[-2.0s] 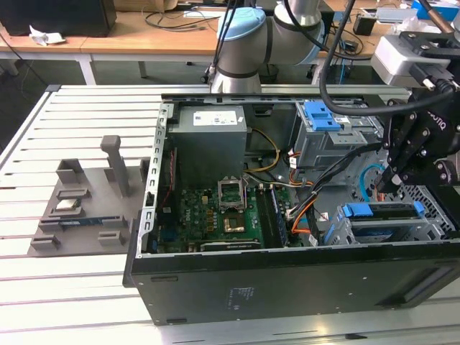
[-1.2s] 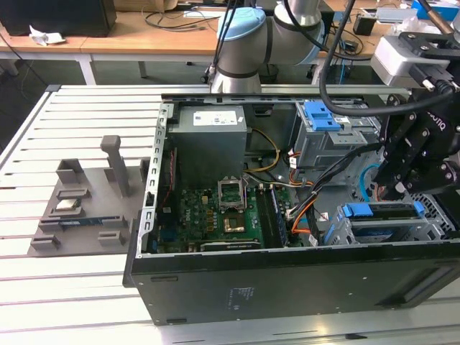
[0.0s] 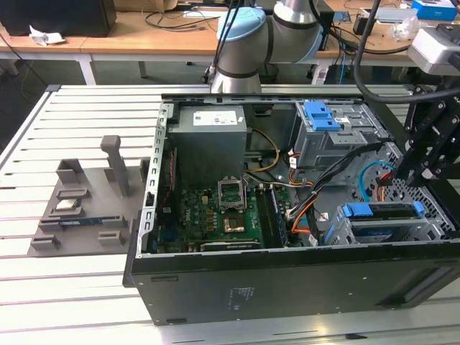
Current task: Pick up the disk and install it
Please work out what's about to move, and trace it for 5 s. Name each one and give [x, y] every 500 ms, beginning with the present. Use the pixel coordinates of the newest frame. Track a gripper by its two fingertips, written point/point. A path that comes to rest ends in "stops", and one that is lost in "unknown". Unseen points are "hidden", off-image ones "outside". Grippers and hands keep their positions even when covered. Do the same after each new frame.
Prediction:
gripper: [407, 171]/[416, 186] [407, 167]/[416, 182] [403, 166]/[412, 181] [399, 166]/[407, 180] [398, 163]/[406, 177] [398, 165]/[406, 179] [398, 167]/[406, 181] [398, 168]/[406, 180] [401, 173]/[403, 176] [401, 173]/[403, 176] [404, 179]/[406, 183]

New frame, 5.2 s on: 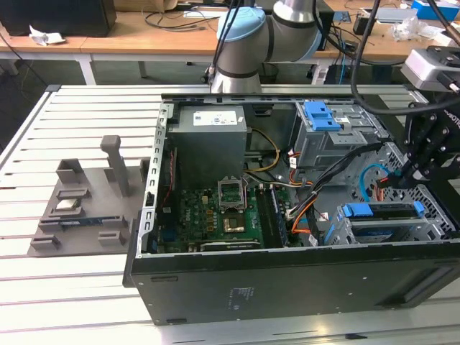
black SATA power connector with coloured wires: [391, 183] [401, 195] [400, 200] [399, 202] stops
gripper: [405, 182]/[407, 186] [410, 193]/[412, 197] [405, 197]/[408, 201] [404, 199]/[406, 203] [402, 201]/[405, 205] [402, 201]/[404, 205] [402, 201]/[405, 205] [401, 202]/[404, 206] [401, 202]/[403, 207] [405, 194]/[410, 202] [415, 185]/[417, 188]

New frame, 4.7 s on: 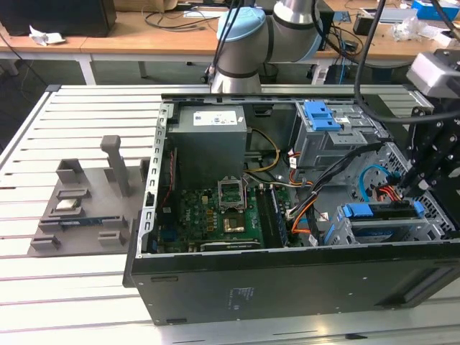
blue SATA data cable connector: [392, 179] [392, 179] [392, 179] [392, 179] [392, 179] [393, 181] [394, 185] [394, 192] [390, 200] stops
gripper: [408, 189]/[413, 197] [419, 182]/[419, 182] [422, 179]/[422, 179] [422, 178]/[422, 179] [400, 173]/[410, 188] [397, 179]/[404, 189] [399, 182]/[401, 186] [401, 191]/[403, 195] [397, 196]/[399, 199] [393, 199]/[395, 203] [391, 199]/[393, 202]

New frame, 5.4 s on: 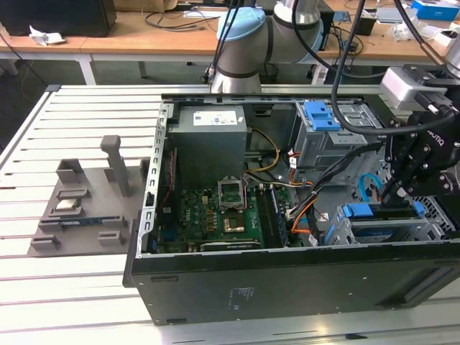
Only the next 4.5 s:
gripper: [390, 199]/[393, 203] [389, 200]/[391, 203] [388, 200]/[390, 204] [390, 200]/[392, 204] [391, 202]/[393, 205] [390, 202]/[393, 205] [389, 200]/[394, 208] [394, 193]/[399, 201] [404, 185]/[404, 186] [408, 179]/[408, 180]

